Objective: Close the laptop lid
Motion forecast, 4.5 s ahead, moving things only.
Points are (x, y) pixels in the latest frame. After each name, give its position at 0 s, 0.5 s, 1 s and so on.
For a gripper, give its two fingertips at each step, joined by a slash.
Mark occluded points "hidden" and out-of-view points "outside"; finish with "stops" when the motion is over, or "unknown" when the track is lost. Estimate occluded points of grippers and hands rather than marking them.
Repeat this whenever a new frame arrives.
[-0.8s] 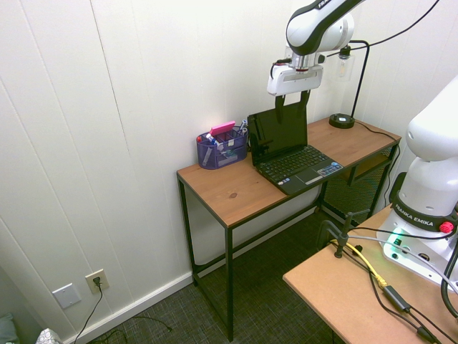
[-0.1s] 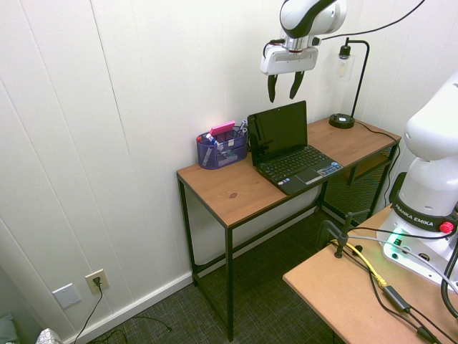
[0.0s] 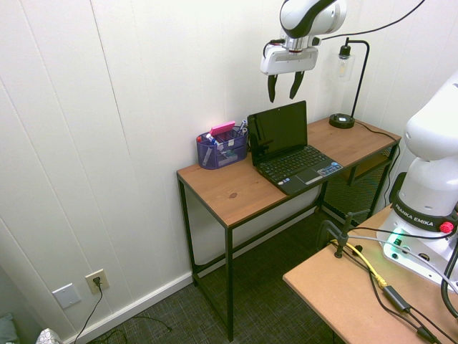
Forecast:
black laptop: (289, 148) (289, 148) (289, 148) (289, 148) (289, 149) (290, 149) (290, 149) (292, 152) (295, 157) (298, 166)
robot gripper: (272, 102)/(291, 99) (264, 105)/(284, 103) (258, 108)/(276, 107) (257, 112)/(273, 111) (261, 117)/(272, 116) (266, 122)/(272, 122) (270, 128)/(273, 128) (277, 134)/(279, 134) (284, 143)/(286, 143) (291, 156)/(293, 156)

